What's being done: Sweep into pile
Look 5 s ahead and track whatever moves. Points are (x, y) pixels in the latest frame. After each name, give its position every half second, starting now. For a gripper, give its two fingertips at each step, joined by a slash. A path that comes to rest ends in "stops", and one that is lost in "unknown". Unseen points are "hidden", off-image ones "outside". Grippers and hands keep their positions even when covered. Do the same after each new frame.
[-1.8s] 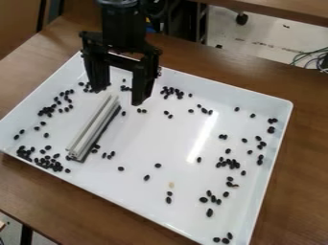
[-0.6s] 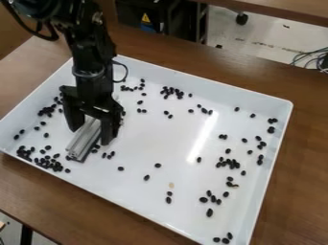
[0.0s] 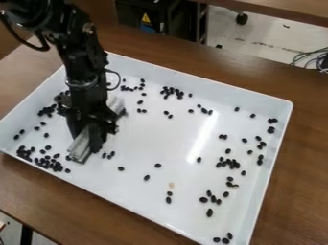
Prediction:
silver aluminum bar: (97, 128) (111, 112) (178, 126) (238, 151) (234, 152) (206, 145) (133, 128) (68, 116) (56, 108) (118, 123) (179, 138)
black beans: (135, 136) (135, 136) (135, 136) (135, 136) (133, 136) (129, 135) (115, 131) (101, 129) (98, 128) stops
black robot gripper: (77, 142)/(95, 152) (91, 126)/(110, 135) (159, 140)/(178, 149) (219, 167)/(240, 177) (215, 169)/(237, 179) (187, 162)/(209, 170) (115, 144)/(135, 149) (50, 129)/(68, 135) (36, 121)/(53, 127) (97, 137)/(115, 144) (157, 152)/(177, 161)

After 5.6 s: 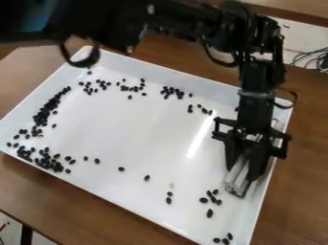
silver aluminum bar: (252, 156) (228, 140) (188, 122) (128, 103) (84, 97) (77, 93) (128, 93) (198, 134) (232, 165) (231, 183) (194, 181)
black beans: (98, 128) (98, 128) (96, 127) (90, 126) (83, 125) (81, 126) stops
black robot gripper: (230, 171)/(251, 181) (212, 156)/(233, 163) (176, 137)/(195, 142) (116, 118)/(134, 121) (71, 111)/(90, 112) (61, 106)/(80, 109) (110, 110)/(130, 113) (176, 155)/(197, 161) (212, 188)/(235, 195) (211, 207)/(235, 214) (172, 205)/(195, 214)

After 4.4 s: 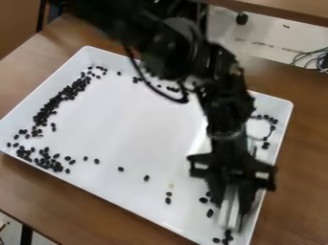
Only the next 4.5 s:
silver aluminum bar: (239, 183) (201, 181) (141, 162) (74, 137) (46, 125) (46, 119) (81, 116) (100, 113) (104, 113) (105, 113)
black beans: (80, 126) (80, 126) (76, 124) (72, 122) (69, 121) stops
black robot gripper: (219, 207)/(243, 214) (180, 205)/(203, 214) (119, 181)/(141, 190) (53, 153)/(73, 161) (25, 140)/(42, 149) (24, 134)/(41, 143) (61, 131)/(80, 138) (83, 128)/(100, 134) (88, 116)/(119, 128) (123, 117)/(163, 136)

